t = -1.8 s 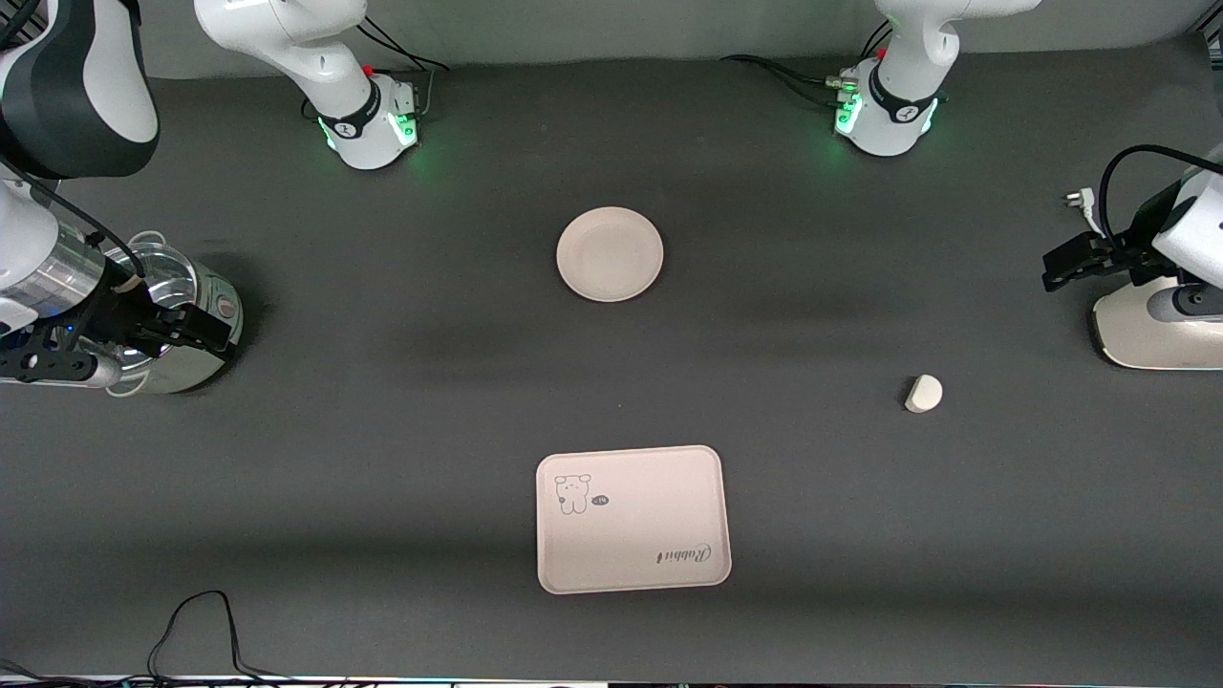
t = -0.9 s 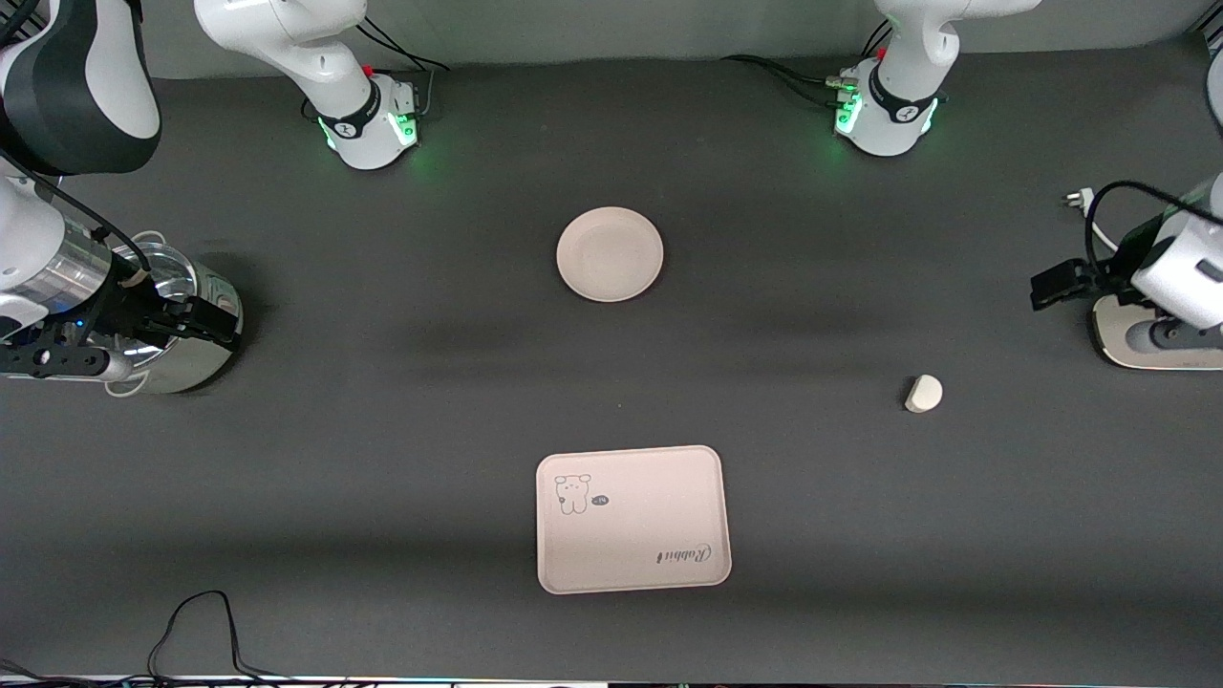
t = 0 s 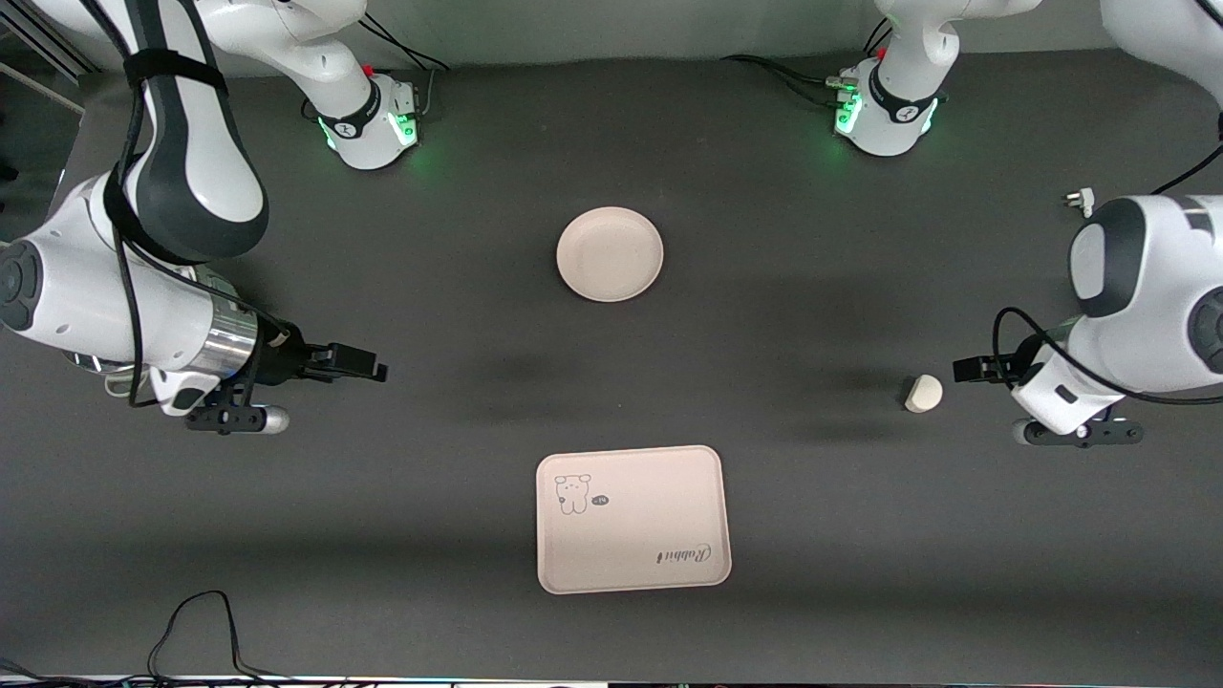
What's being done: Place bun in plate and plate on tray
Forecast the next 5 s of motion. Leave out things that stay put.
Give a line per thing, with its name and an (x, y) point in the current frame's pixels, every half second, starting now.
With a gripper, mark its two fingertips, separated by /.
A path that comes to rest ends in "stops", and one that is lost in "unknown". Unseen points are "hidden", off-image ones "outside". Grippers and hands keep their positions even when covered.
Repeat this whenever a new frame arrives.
small white bun: (923, 394) (923, 394) (923, 394) (923, 394) (923, 394) (923, 394) (923, 394) (923, 394) (924, 395) (935, 400) (959, 401)
robot's left gripper: (961, 375)/(1026, 374) (938, 395)/(997, 393) (931, 403)/(979, 402) (920, 412)/(968, 411) (915, 421)/(954, 420) (927, 419)/(928, 419) (937, 420)/(953, 420) (918, 411)/(973, 410) (907, 400)/(948, 400) (932, 403)/(938, 403) (961, 412)/(967, 412)
robot's right gripper: (335, 376)/(384, 376) (421, 367)/(461, 367) (441, 371)/(477, 371) (450, 374)/(484, 371) (458, 372)/(492, 367) (461, 362)/(487, 355) (460, 344)/(489, 337) (458, 340)/(487, 333) (464, 333)/(489, 326) stops

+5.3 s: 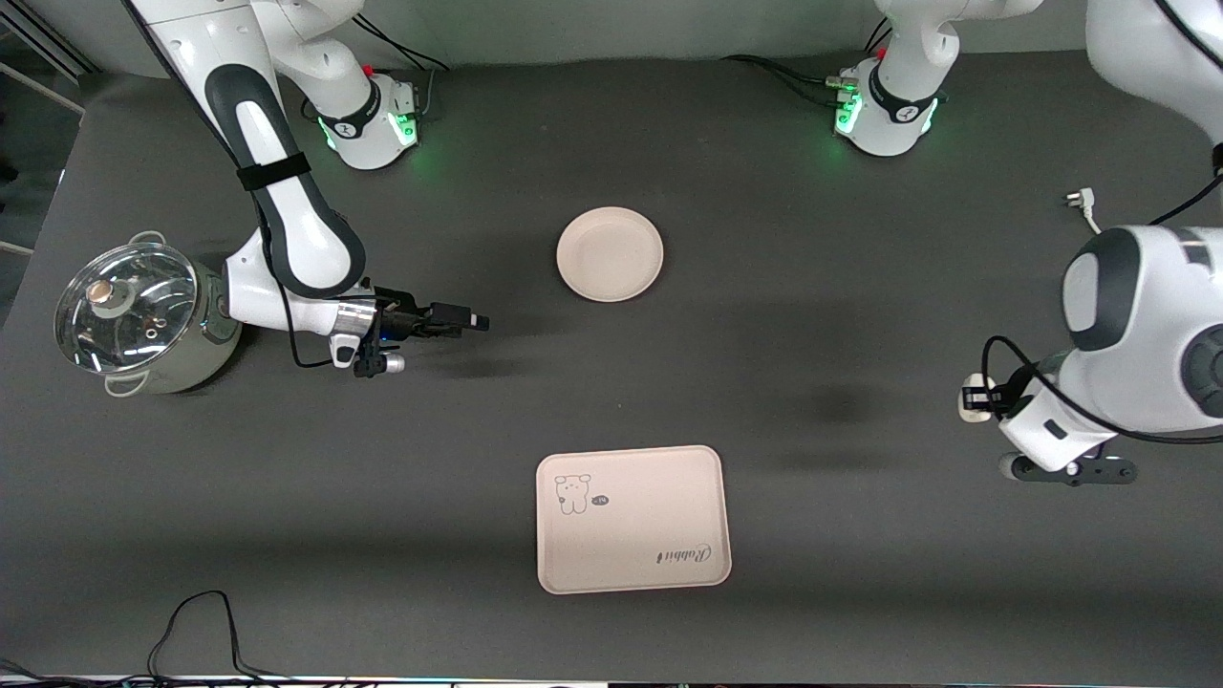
small white bun: (975, 398) (1023, 362) (939, 357) hidden hidden hidden hidden hidden hidden hidden (625, 266)
robot's left gripper: (979, 404)/(986, 404) (1028, 368)/(1036, 368) (949, 362)/(957, 362) (776, 372)/(783, 371) (704, 411)/(710, 411) (663, 410)/(669, 410) (639, 322)/(644, 321) (637, 258)/(642, 257) (630, 248)/(637, 246) (626, 268)/(670, 256) (773, 321)/(839, 309)
robot's right gripper: (463, 332)/(488, 325) (467, 335)/(490, 325) (469, 332)/(493, 324) (469, 333)/(493, 324) (471, 329)/(494, 320) (494, 300)/(521, 285) (513, 278)/(541, 264) (529, 266)/(559, 251) (525, 268)/(555, 252) (526, 268)/(555, 252) (543, 264)/(569, 249)

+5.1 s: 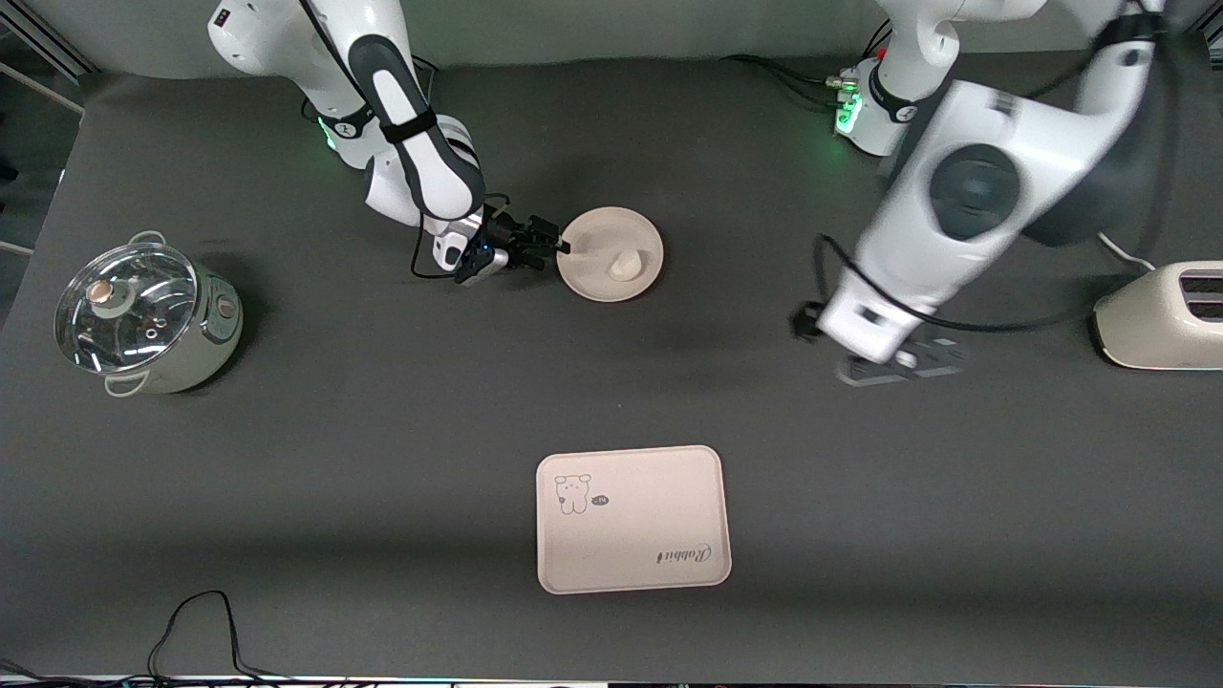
small white bun: (625, 266) (629, 268) (627, 260) (587, 263) (580, 270) (567, 295) (549, 325) (538, 353) (538, 370) (555, 416) (571, 476)
round beige plate: (610, 254) (611, 254) (610, 247) (607, 244) (615, 249) (604, 275) (588, 306) (580, 334) (583, 346) (602, 392) (617, 456)
robot's left gripper: (813, 338)/(881, 327) (899, 369)/(970, 357) (926, 365)/(999, 355) (1006, 357)/(1082, 349) (1036, 334)/(1114, 323) (1011, 333)/(1084, 324) (1011, 334)/(1084, 325) (1005, 335)/(1078, 327) (1000, 344)/(1072, 336) stops
robot's right gripper: (545, 265)/(570, 250) (556, 264)/(568, 257) (562, 261)/(565, 259) (564, 260)/(566, 259) (565, 268)/(566, 267) (579, 271)/(580, 270) (555, 306)/(557, 305) (523, 349)/(525, 349) (522, 364)/(524, 363) (530, 401)/(532, 400) (552, 469)/(554, 468)

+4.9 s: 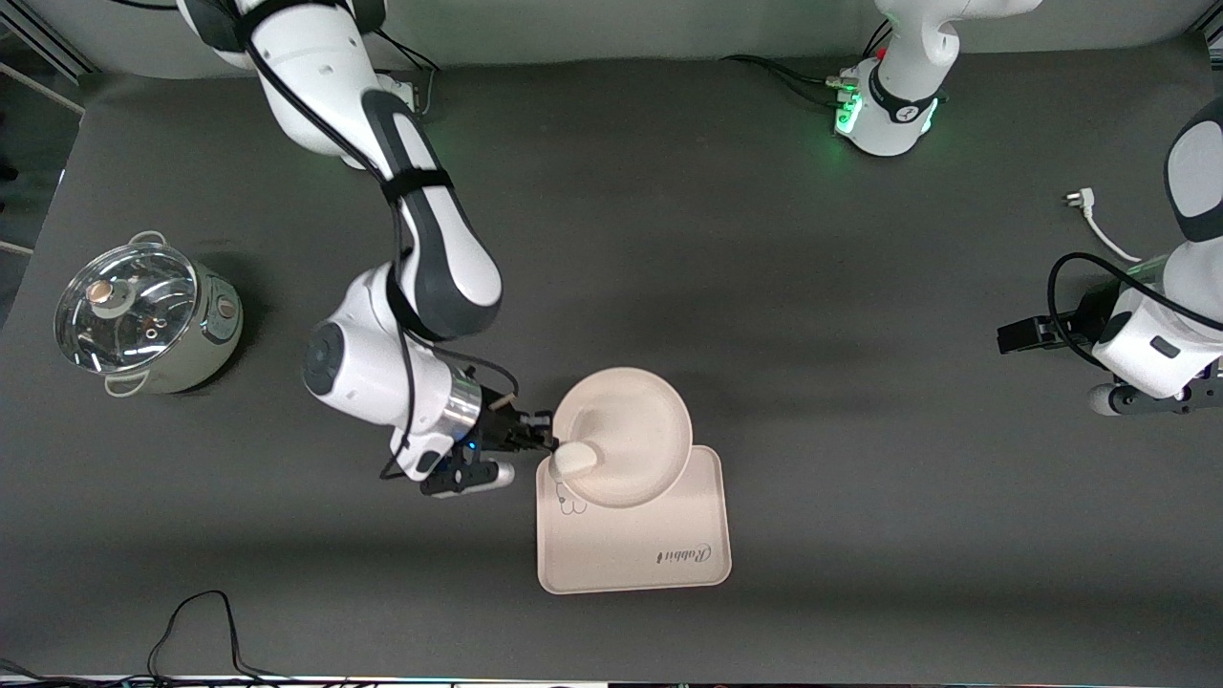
small white bun: (573, 459) (564, 525) (582, 527) stops
round beige plate: (621, 438) (608, 507) (626, 512) stops
robot's left gripper: (1003, 346)/(1076, 338) (1003, 346)/(1076, 339) (1005, 346)/(1078, 340) (1002, 347)/(1075, 341) (981, 345)/(1054, 342) (949, 362)/(1019, 362) (963, 369)/(1036, 368) (1059, 285)/(1142, 276) (1041, 290)/(1118, 282) stops
robot's right gripper: (553, 449)/(555, 448) (546, 512)/(548, 512) (566, 516)/(568, 516) (569, 514)/(575, 514) (550, 521)/(588, 517) (475, 528)/(524, 520) (336, 485)/(391, 475) (243, 400)/(306, 388) (273, 319)/(336, 307) (215, 250)/(280, 241) (200, 254)/(263, 258)

